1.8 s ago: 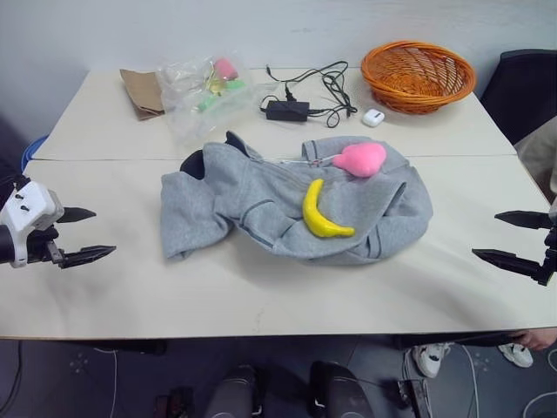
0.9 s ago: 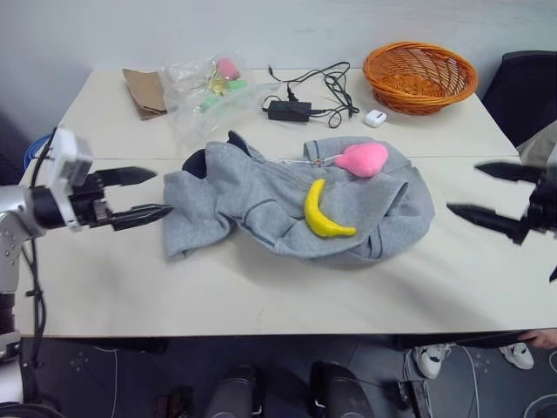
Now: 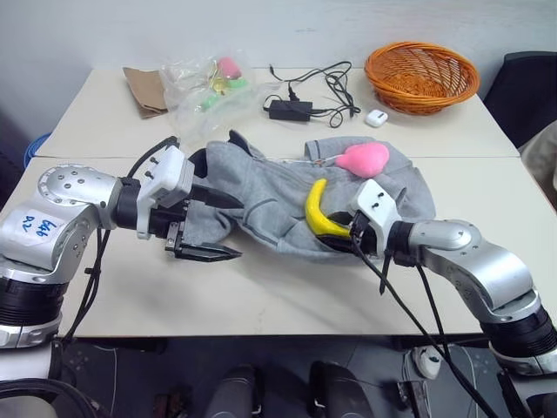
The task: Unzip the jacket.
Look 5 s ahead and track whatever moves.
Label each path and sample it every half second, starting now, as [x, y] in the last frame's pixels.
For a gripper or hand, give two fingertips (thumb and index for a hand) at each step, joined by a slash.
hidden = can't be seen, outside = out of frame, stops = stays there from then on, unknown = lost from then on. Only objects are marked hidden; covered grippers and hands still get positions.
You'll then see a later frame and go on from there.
yellow banana: [320, 218] [321, 217] [491, 174] [490, 253] [490, 254] [490, 254] [490, 254] [490, 254] [493, 254] stops
grey hooded jacket: [298, 202] [298, 202] [312, 204] [303, 202] [304, 202] [306, 203] [299, 225] [294, 256] [300, 269] [309, 269] [313, 262]
pink plush zipper charm: [363, 159] [363, 159] [375, 162] [366, 159] [366, 159] [366, 159] [364, 184] [366, 216] [373, 227] [378, 227] [384, 218]
left gripper: [245, 206]/[243, 254] [250, 204]/[249, 252] [260, 200]/[259, 248] [265, 212]/[262, 258] [267, 214]/[257, 255] [259, 228]/[252, 248] [217, 261]/[214, 268] [197, 298]/[194, 304] [205, 271]/[189, 305] [248, 196]/[237, 239] [268, 166]/[266, 194]
right gripper: [326, 217]/[315, 237] [329, 221]/[316, 234] [493, 185]/[478, 195] [493, 255]/[464, 262] [461, 218]/[454, 251] [428, 210]/[432, 240] [429, 261]/[429, 276] [429, 313]/[430, 327] [419, 265]/[426, 305] [406, 192]/[402, 231] [406, 173]/[397, 196]

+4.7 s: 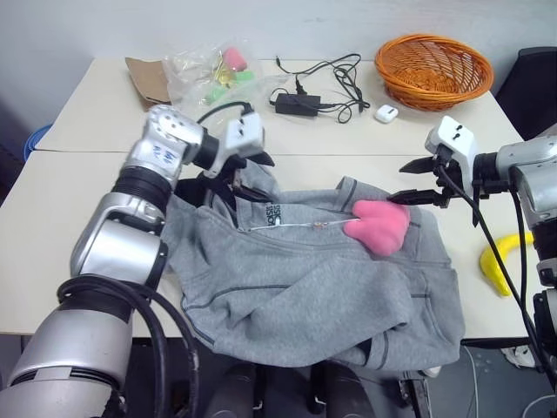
grey hooded jacket: [312, 269] [315, 257] [318, 246] [319, 239] [318, 239] [318, 239] [318, 239] [326, 246] [327, 246] [324, 246] [331, 245]
pink plush zipper charm: [379, 226] [388, 213] [396, 200] [399, 192] [395, 189] [393, 188] [393, 189] [399, 199] [409, 205] [554, 160] hidden
left gripper: [275, 165]/[272, 199] [264, 167]/[261, 191] [252, 170]/[250, 182] [249, 159]/[251, 170] [259, 118]/[270, 154] [277, 162]/[273, 205] [276, 184]/[270, 223] [281, 197]/[281, 225] [279, 212]/[275, 239] [275, 211]/[273, 236] [267, 212]/[266, 237]
right gripper: [399, 171]/[386, 199] [411, 175]/[403, 194] [424, 179]/[421, 189] [436, 174]/[430, 185] [450, 145]/[427, 179] [405, 186]/[396, 224] [398, 187]/[392, 222] [401, 205]/[396, 222] [412, 210]/[406, 221] outside outside
human hand: outside outside outside outside [529, 333]/[541, 332] outside outside outside outside [540, 343]/[547, 341] [537, 334]/[546, 330]

